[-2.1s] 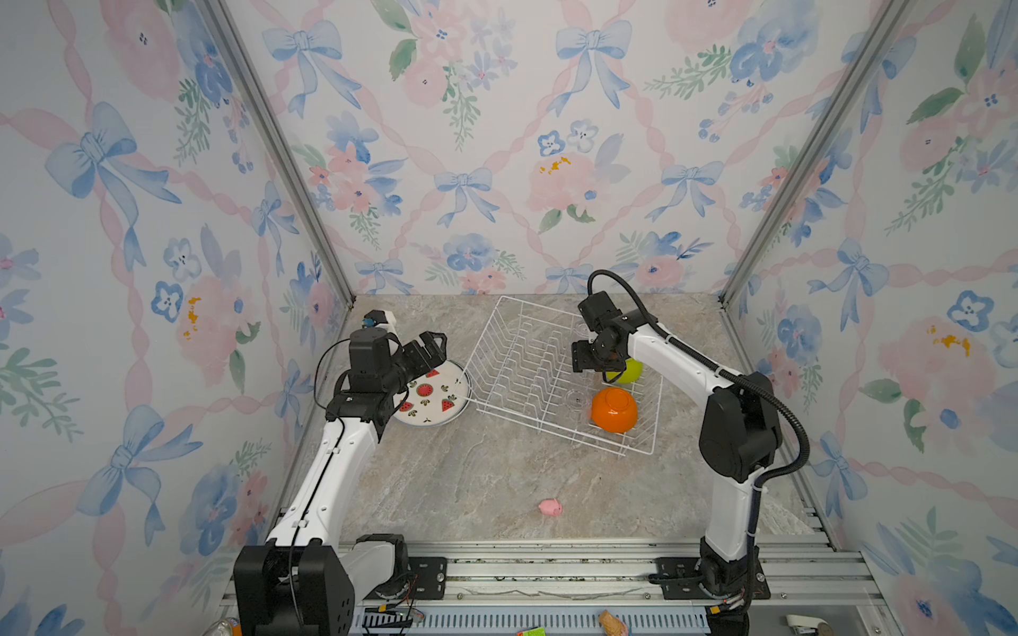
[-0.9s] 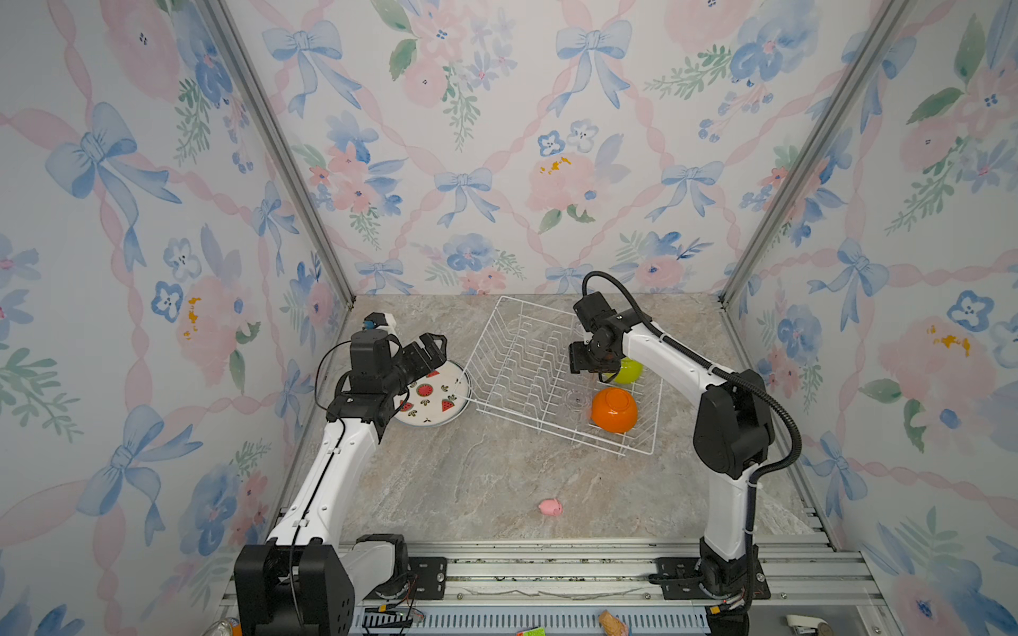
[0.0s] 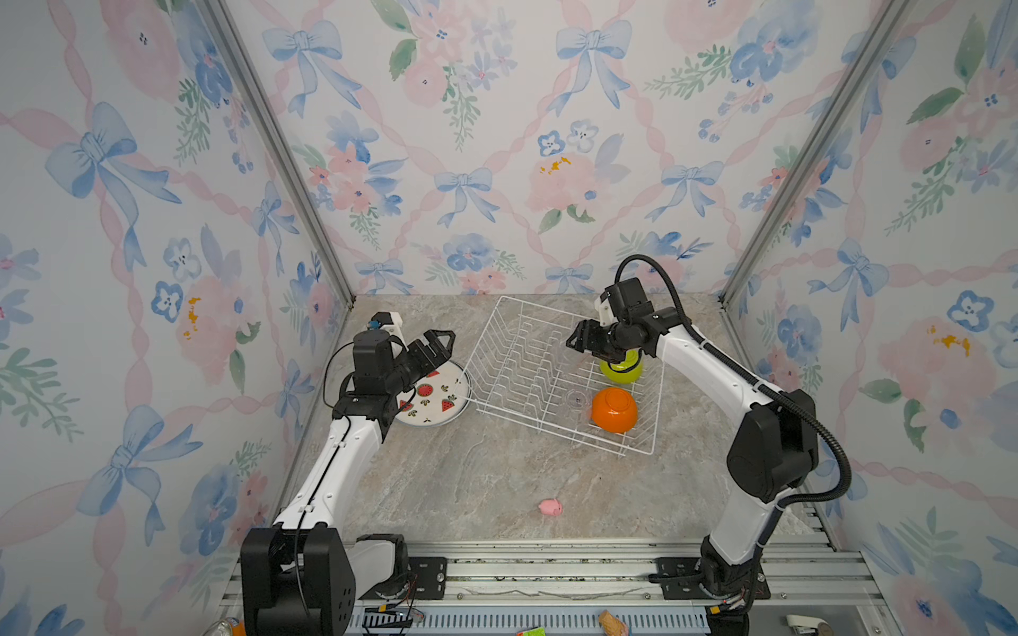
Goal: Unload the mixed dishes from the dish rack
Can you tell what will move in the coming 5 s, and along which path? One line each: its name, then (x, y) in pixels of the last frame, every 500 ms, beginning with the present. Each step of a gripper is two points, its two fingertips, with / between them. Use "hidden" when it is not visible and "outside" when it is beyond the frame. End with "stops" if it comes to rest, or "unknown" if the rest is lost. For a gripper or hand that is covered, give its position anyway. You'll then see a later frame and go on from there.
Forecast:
clear glass cup: (568, 348) (565, 318) (561, 305) (558, 296) (555, 291) (552, 286) (549, 288) (544, 290) (512, 295) (418, 321) (379, 335)
robot's left gripper: (427, 354)/(453, 335) (456, 343)/(480, 327) (496, 325)/(516, 316) (519, 306)/(536, 301) (543, 297)/(552, 296) (550, 297)/(552, 297) (554, 298)/(555, 298) (546, 303)/(547, 302) (517, 302)/(518, 302) (406, 320)/(407, 319) (384, 332)/(385, 331)
robot's right gripper: (569, 343)/(591, 351) (566, 309)/(582, 323) (564, 290)/(576, 306) (561, 287)/(572, 303) (558, 286)/(567, 304) (557, 282)/(564, 300) (559, 282)/(565, 301) (557, 284)/(567, 310) (568, 292)/(585, 313) (578, 319)/(604, 335) (591, 337)/(624, 346)

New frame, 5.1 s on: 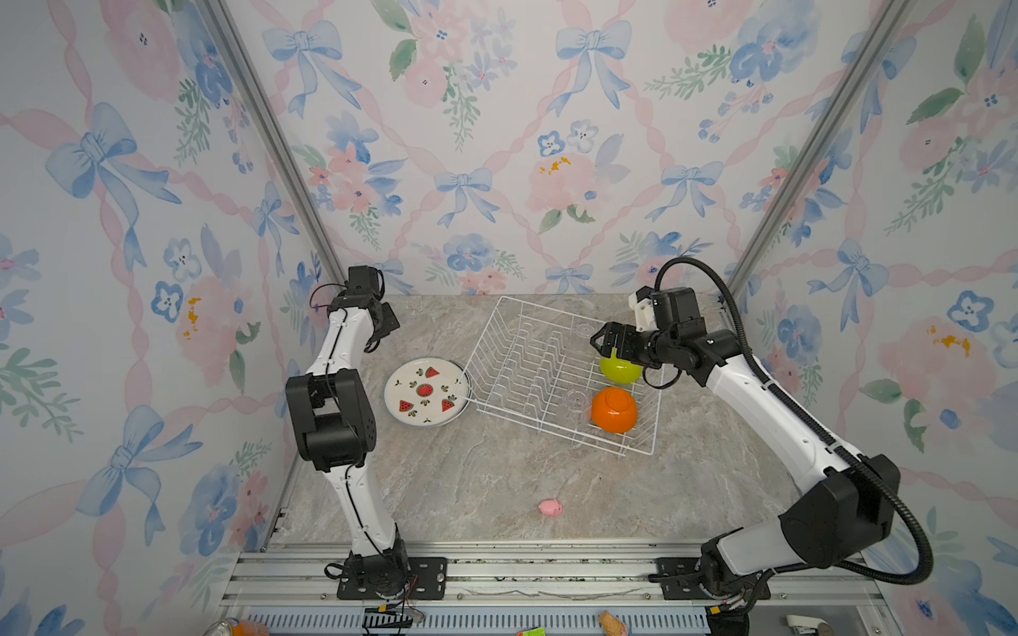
clear glass cup: (581, 345) (581, 345) (581, 345) (581, 345) (581, 345) (581, 345) (581, 345) (581, 345) (577, 331) (573, 314) (567, 301)
robot's left gripper: (379, 331)/(381, 330) (384, 350)/(387, 349) (362, 344)/(397, 329) (431, 309)/(473, 302) (438, 324)/(477, 313) (443, 319)/(481, 309) (447, 319)/(484, 309) (455, 322)/(491, 312) (460, 321)/(495, 311) (476, 321)/(508, 312) (489, 318)/(520, 309)
robot's right gripper: (591, 341)/(625, 349) (589, 352)/(624, 358) (587, 356)/(624, 360) (574, 351)/(609, 353) (569, 336)/(601, 342) (568, 331)/(597, 335) (569, 335)/(598, 338) (572, 336)/(598, 339) (573, 320)/(598, 328) (573, 298)/(592, 313) (571, 285)/(585, 303)

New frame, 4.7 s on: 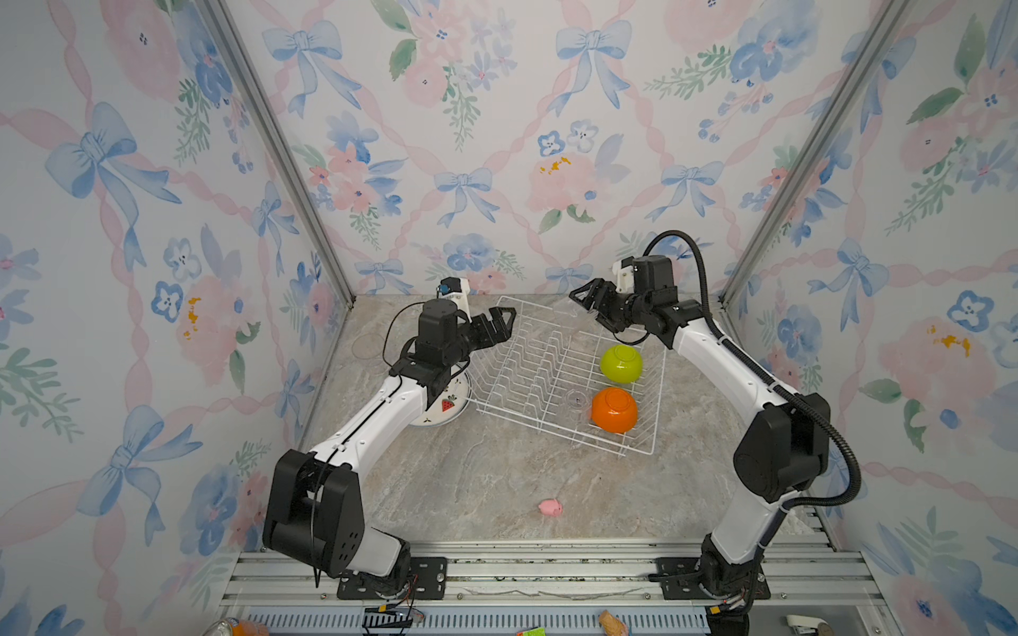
clear glass cup: (571, 307) (566, 298) (565, 295) (565, 294) (566, 291) (568, 289) (564, 288) (542, 293) (493, 304) (375, 359) (363, 382)
robot's left gripper: (482, 321)/(514, 312) (495, 315)/(525, 306) (514, 305)/(541, 299) (535, 300)/(559, 297) (552, 299)/(569, 297) (566, 295)/(572, 294) (567, 296)/(568, 296) (550, 301)/(551, 301) (497, 305)/(498, 305) (370, 360)/(372, 359) (372, 393)/(374, 392)
robot's right gripper: (572, 294)/(590, 310) (568, 282)/(580, 301) (567, 277)/(574, 298) (566, 275)/(572, 295) (565, 270)/(569, 291) (565, 272)/(569, 293) (567, 275)/(576, 300) (585, 278)/(603, 297) (620, 297)/(652, 308) (629, 312)/(665, 321) (633, 326)/(670, 334)

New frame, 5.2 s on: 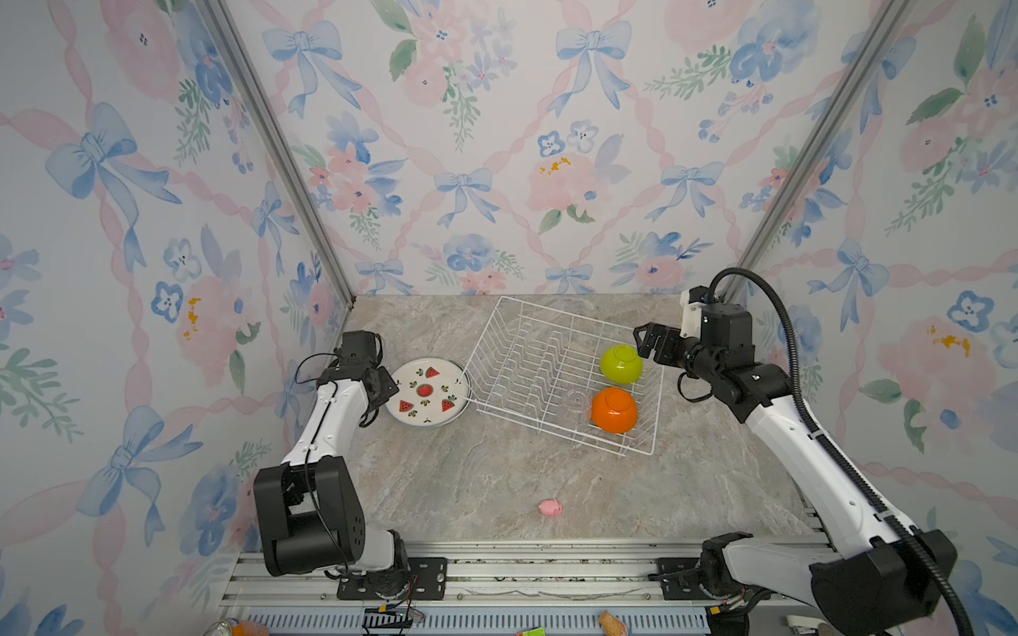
clear glass cup: (571, 409) (571, 409) (571, 409) (571, 409) (571, 409) (571, 409) (571, 409) (571, 409) (571, 409) (570, 397) (573, 366)
robot's left gripper: (376, 398)/(377, 396) (376, 387)/(378, 386) (369, 384)/(383, 377) (367, 359)/(409, 342) (394, 375)/(431, 357) (415, 368)/(447, 352) (427, 362)/(458, 348) (436, 364)/(466, 350) (439, 364)/(469, 350) (443, 365)/(473, 351) (471, 363)/(500, 353)
robot's right gripper: (636, 331)/(673, 339) (635, 336)/(673, 344) (633, 338)/(670, 347) (607, 348)/(641, 353) (575, 370)/(609, 370) (565, 376)/(603, 375) (557, 388)/(596, 386) (557, 407)/(589, 402) (562, 406)/(588, 401) (564, 395)/(590, 394) (574, 357)/(597, 365)

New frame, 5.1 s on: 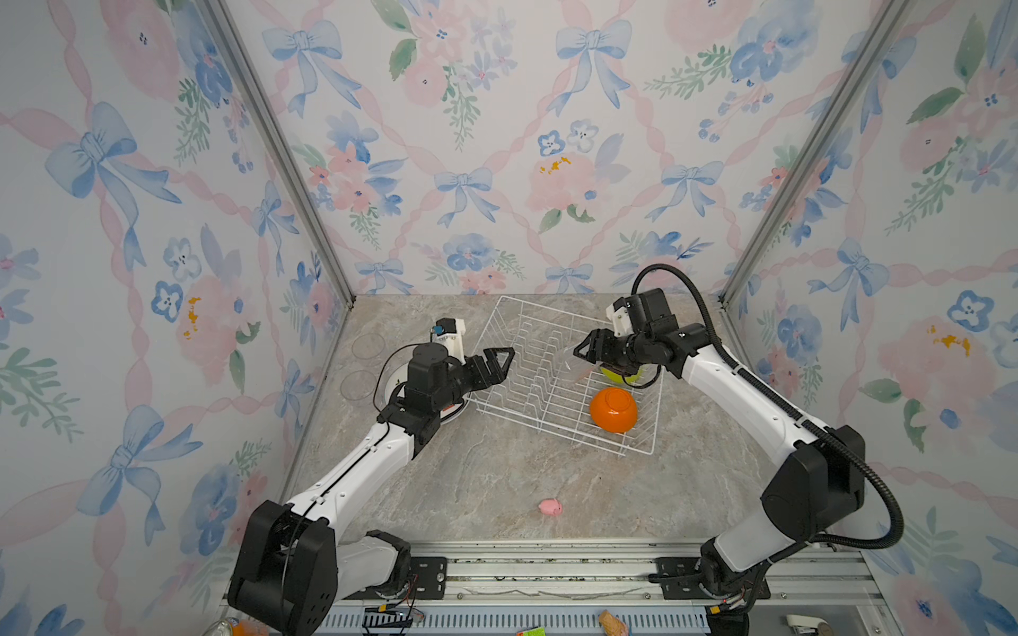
clear glass cup: (574, 359) (562, 335) (557, 324) (555, 323) (547, 327) (542, 326) (521, 323) (484, 319) (439, 312) (416, 317) (402, 328)
robot's left gripper: (483, 360)/(512, 352) (526, 354)/(546, 350) (544, 352)/(553, 349) (542, 350)/(552, 347) (538, 340)/(548, 338) (544, 336)/(544, 336) (524, 334)/(526, 334) (484, 327)/(486, 327) (435, 316)/(437, 315) (425, 321)/(427, 321) (418, 333)/(420, 333)
robot's right gripper: (575, 353)/(596, 361) (565, 328)/(580, 342) (558, 315)/(570, 329) (557, 315)/(569, 329) (549, 328)/(561, 342) (547, 320)/(557, 335) (551, 324)/(567, 346) (559, 331)/(579, 349) (580, 346)/(606, 357) (596, 358)/(623, 371) (600, 365)/(630, 376)

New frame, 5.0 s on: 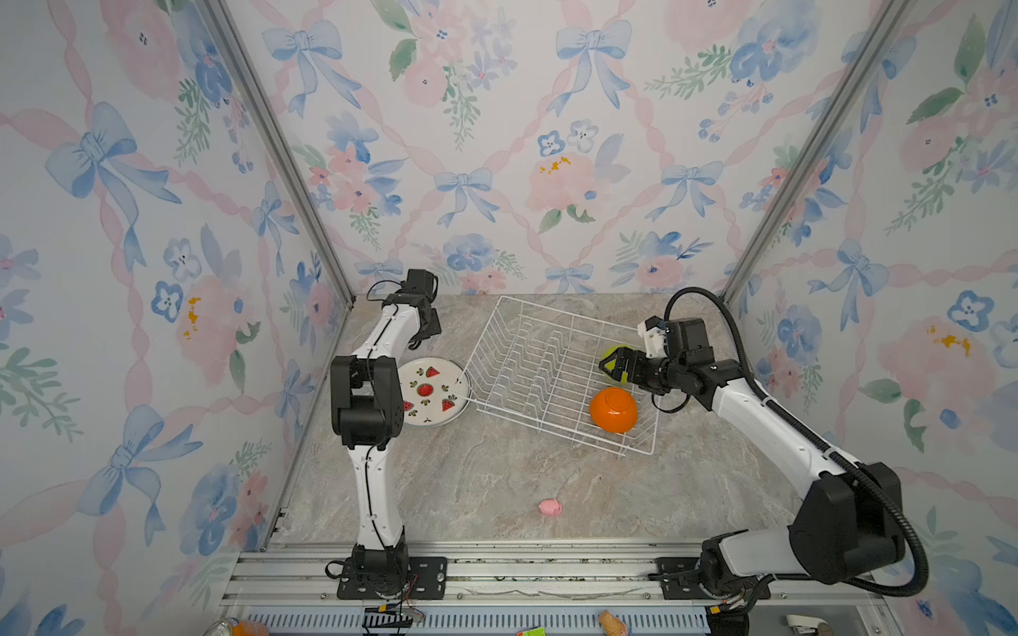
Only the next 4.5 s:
lime green bowl: (622, 364) (622, 364) (622, 364) (622, 364) (622, 364) (621, 363) (617, 354) (607, 347) stops
orange bowl: (614, 409) (614, 409) (614, 409) (614, 409) (614, 409) (614, 407) (613, 398) (607, 392) stops
robot's left gripper: (418, 333)/(420, 333) (412, 330)/(428, 327) (399, 322)/(435, 315) (413, 318)/(452, 307) (466, 345)/(504, 337) (485, 348)/(521, 342) (488, 351)/(525, 345) (502, 352)/(537, 347) (506, 351)/(540, 346) (514, 350)/(548, 346)
robot's right gripper: (600, 365)/(630, 376) (603, 369)/(633, 380) (607, 364)/(639, 374) (643, 365)/(681, 376) (641, 385)/(673, 396) (647, 395)/(658, 398) (645, 376)/(648, 377) (633, 362)/(636, 362) (633, 366)/(636, 366) (632, 362)/(659, 358)

